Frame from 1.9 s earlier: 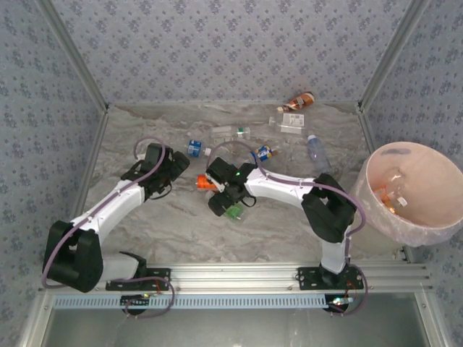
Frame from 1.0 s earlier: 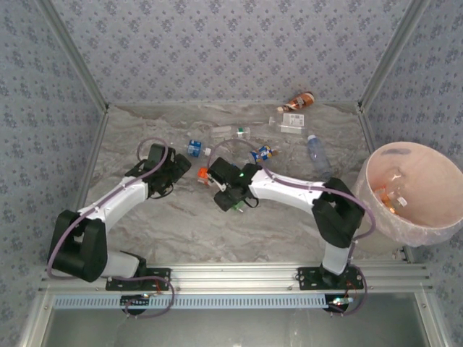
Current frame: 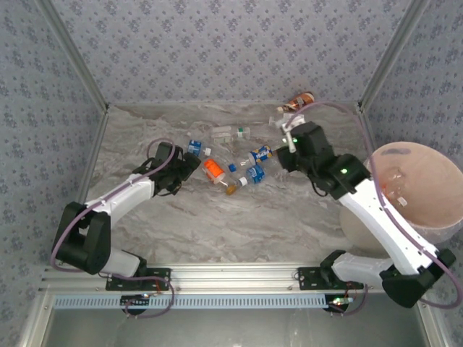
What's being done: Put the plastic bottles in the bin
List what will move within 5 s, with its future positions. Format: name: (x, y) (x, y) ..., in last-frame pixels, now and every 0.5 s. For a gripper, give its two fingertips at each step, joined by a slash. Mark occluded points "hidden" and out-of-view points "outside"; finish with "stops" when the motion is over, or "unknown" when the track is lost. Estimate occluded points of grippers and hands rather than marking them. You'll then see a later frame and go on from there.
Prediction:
clear bottle with green label: hidden hidden hidden (433, 215) hidden hidden hidden hidden (405, 215) stops
robot's left gripper: (181, 182)/(196, 164) (184, 180)/(198, 161) (192, 173)/(206, 155) (196, 170)/(211, 152) (197, 171)/(212, 153) (196, 172)/(211, 154) (193, 178)/(209, 161) (196, 177)/(212, 159) (205, 177)/(222, 160) (210, 182)/(231, 174) (211, 194)/(226, 190)
robot's right gripper: (283, 150)/(298, 144) (375, 138)/(396, 139) (425, 175)/(446, 183) (432, 199)/(452, 215) (427, 195)/(451, 215) (419, 182)/(448, 204) (400, 162)/(433, 185) (325, 130)/(355, 141) (278, 137)/(306, 138) (279, 140)/(307, 142) (278, 140)/(306, 142)

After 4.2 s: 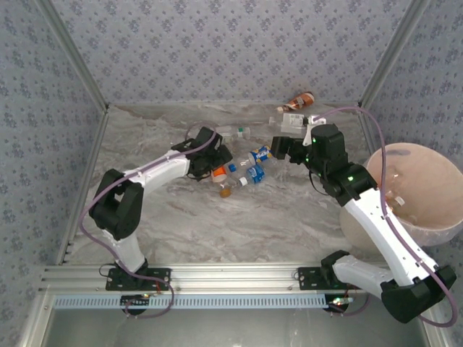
clear bottle with orange label: (219, 174) (218, 173) (216, 173) (215, 171) (218, 166) (231, 162) (241, 160) (261, 155) (312, 146) (357, 150) (366, 166)
robot's left gripper: (206, 172)/(226, 158) (211, 193)/(231, 187) (211, 194)/(224, 191) (211, 193)/(221, 192) (213, 184)/(222, 184) (230, 174)/(236, 176) (237, 177)/(243, 180) (234, 170)/(249, 178) (208, 160)/(230, 162) (204, 162)/(226, 161) (208, 158)/(230, 157)
robot's right gripper: (277, 140)/(305, 141) (279, 140)/(307, 142) (273, 143)/(300, 145) (248, 147)/(271, 148) (236, 143)/(257, 147) (229, 138)/(245, 144) (232, 136)/(241, 140) (248, 133)/(258, 136) (313, 108)/(330, 111) (389, 112)/(407, 122) (405, 150)/(423, 163)

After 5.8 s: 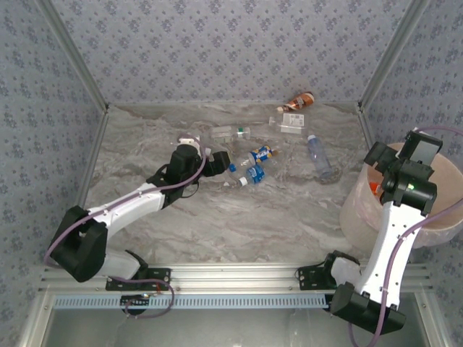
pale blue bottle with white cap: (318, 155) (318, 155) (318, 155) (318, 155) (317, 155) (313, 155) (309, 153) (309, 150) (304, 138) (307, 130) (310, 126)
robot's left gripper: (205, 160)/(226, 156) (201, 161)/(222, 154) (192, 167)/(212, 158) (184, 168)/(204, 159) (179, 169)/(199, 159) (178, 170)/(198, 160) (179, 172)/(199, 162) (179, 173)/(199, 163) (178, 172)/(198, 161) stops
robot's right gripper: (380, 153)/(412, 170) (343, 136)/(376, 145) (279, 133)/(308, 129) (282, 134)/(308, 135) (298, 145)/(322, 145) (300, 152)/(321, 154) (301, 157)/(318, 158) (301, 155)/(313, 156) (297, 133)/(310, 134) (294, 120)/(307, 120) (323, 110)/(339, 110)

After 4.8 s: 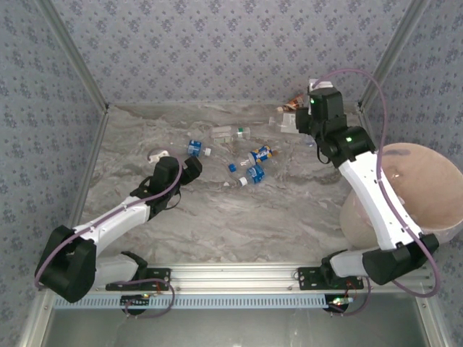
pale blue bottle with white cap: (310, 126) hidden hidden hidden hidden hidden hidden hidden (411, 208) stops
robot's left gripper: (175, 174)/(195, 162) (181, 169)/(200, 157) (186, 167)/(204, 154) (187, 160)/(205, 147) (185, 161)/(204, 148) (183, 163)/(201, 149) (180, 158)/(199, 142) (191, 154)/(205, 135) (190, 159)/(201, 142) (193, 152)/(201, 142) (194, 157)/(205, 150)
robot's right gripper: (304, 112)/(318, 112) (382, 123)/(401, 128) (415, 153)/(434, 162) (422, 172)/(456, 187) (405, 154)/(444, 170) (362, 134)/(396, 146) (314, 127)/(342, 133) (312, 127)/(341, 131) (315, 130)/(345, 134) (316, 133)/(346, 137) (289, 141)/(315, 140)

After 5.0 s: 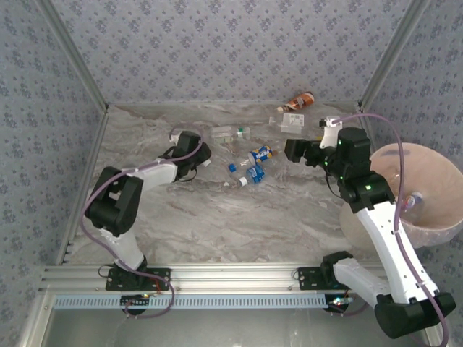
blue-label water bottle with white cap: (194, 151) (229, 143) (258, 149) (263, 153) (268, 154) (287, 154) (329, 149) (360, 147) hidden hidden hidden
robot's left gripper: (194, 157)/(205, 150) (224, 147)/(232, 145) (257, 157)/(263, 162) (262, 159)/(266, 166) (261, 156)/(269, 166) (246, 145)/(260, 156) (212, 138)/(232, 135) (204, 144)/(222, 135) stops
robot's right gripper: (289, 141)/(315, 140) (274, 134)/(298, 136) (259, 131)/(278, 136) (258, 132)/(271, 136) (260, 133)/(271, 136) (281, 134)/(295, 135) (320, 127)/(339, 126) (385, 125)/(409, 129) (406, 155)/(433, 164) (389, 153)/(428, 167) (353, 137)/(390, 145)

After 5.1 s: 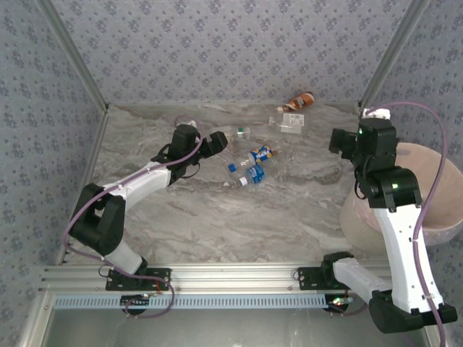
blue-label water bottle with white cap: (260, 172) (260, 172) (260, 172) (264, 175) (269, 181) (271, 182) (272, 177) (276, 164) (297, 150) (331, 140) (372, 142)
robot's left gripper: (204, 147)/(223, 138) (198, 153)/(217, 143) (191, 157)/(209, 146) (189, 158)/(208, 147) (188, 161)/(207, 150) (189, 162)/(208, 151) (191, 162)/(210, 150) (195, 158)/(213, 148) (203, 156)/(220, 147) (205, 156)/(222, 148) (208, 150)/(225, 142)
robot's right gripper: (343, 133)/(379, 139) (283, 128)/(312, 131) (259, 153)/(284, 160) (255, 163)/(272, 180) (266, 171)/(278, 187) (267, 170)/(280, 184) (270, 165)/(282, 174) (273, 150)/(286, 155) (284, 130)/(298, 132) (328, 124)/(345, 127) (387, 130)/(406, 139)

